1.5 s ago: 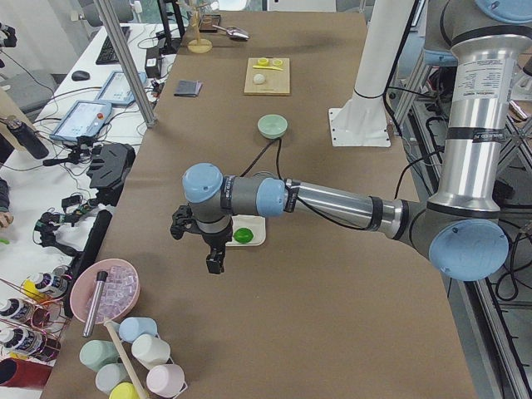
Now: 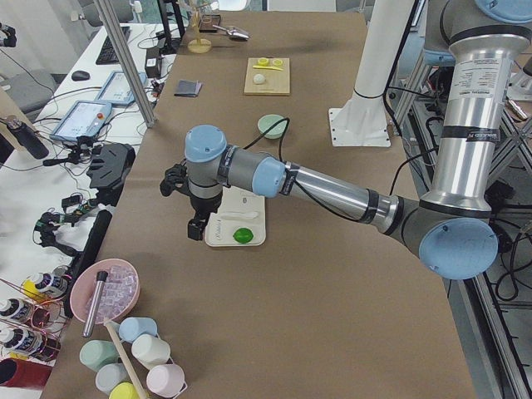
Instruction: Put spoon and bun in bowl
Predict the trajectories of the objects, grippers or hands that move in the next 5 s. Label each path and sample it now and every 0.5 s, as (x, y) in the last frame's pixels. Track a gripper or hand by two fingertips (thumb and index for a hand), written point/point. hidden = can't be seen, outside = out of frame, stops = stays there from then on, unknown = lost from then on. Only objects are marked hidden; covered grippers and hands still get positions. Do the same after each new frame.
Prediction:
white spoon: (241, 215) (241, 215) (241, 215) (241, 215) (241, 215) (241, 215) (241, 212) (241, 202) (240, 169) (246, 150) (257, 141)
left gripper: (194, 239)/(199, 237) (203, 231)/(207, 228) (213, 222)/(215, 219) (221, 217)/(223, 213) (228, 218)/(229, 215) (226, 217)/(227, 214) (225, 214)/(227, 211) (226, 205)/(228, 202) (230, 174)/(231, 171) (239, 154)/(240, 151) (252, 144)/(253, 141)
human hand: outside outside outside outside (2, 196)/(3, 200) (0, 196)/(1, 200) (0, 197)/(1, 201) (1, 199)/(3, 202) (2, 206)/(9, 203) (3, 209)/(12, 205) (4, 207)/(14, 206)

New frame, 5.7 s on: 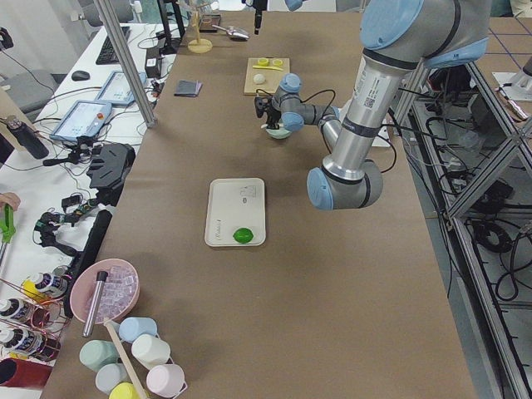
white round bun: (259, 79) (259, 79) (259, 79) (259, 79) (259, 79) (259, 79) (259, 79) (261, 84) (265, 95) (268, 106) (273, 112)
left gripper: (271, 129)/(272, 126) (264, 131)/(265, 129) (255, 136)/(257, 133) (237, 159)/(239, 155) (219, 181)/(222, 178) (212, 190)/(216, 186) stops
right gripper: (255, 35)/(257, 32) (254, 36)/(256, 33) (254, 38)/(255, 36) (255, 55)/(257, 52) (257, 72)/(259, 69) (258, 78)/(260, 75) (258, 79)/(260, 75) (260, 84)/(262, 80) (264, 94)/(266, 91) (267, 105)/(269, 102) (261, 101)/(263, 98)
human hand: (5, 205)/(16, 209) (7, 207)/(18, 209) (10, 207)/(20, 208) (14, 203)/(25, 201) (18, 199)/(31, 194) (17, 199)/(31, 190) (13, 200)/(29, 187) (11, 200)/(27, 186) outside outside outside

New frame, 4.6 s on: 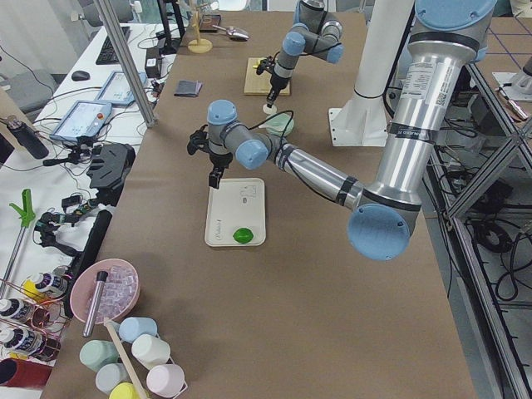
white round bun: (269, 109) (274, 114) (279, 119) (283, 122) stops
left gripper: (213, 188)/(216, 185) (210, 190)/(213, 187) (207, 192)/(211, 189) (203, 200)/(207, 196) (199, 224)/(205, 221) (207, 260)/(213, 257) (219, 276)/(223, 273) (232, 292)/(233, 288) (234, 292)/(235, 288) stops
right gripper: (269, 108)/(270, 105) (259, 99)/(260, 96) (249, 90)/(251, 87) (240, 71)/(242, 68) (235, 34)/(237, 32) outside outside (263, 10)/(265, 8) (266, 11)/(267, 9) (268, 12)/(270, 10) (271, 12)/(272, 11)

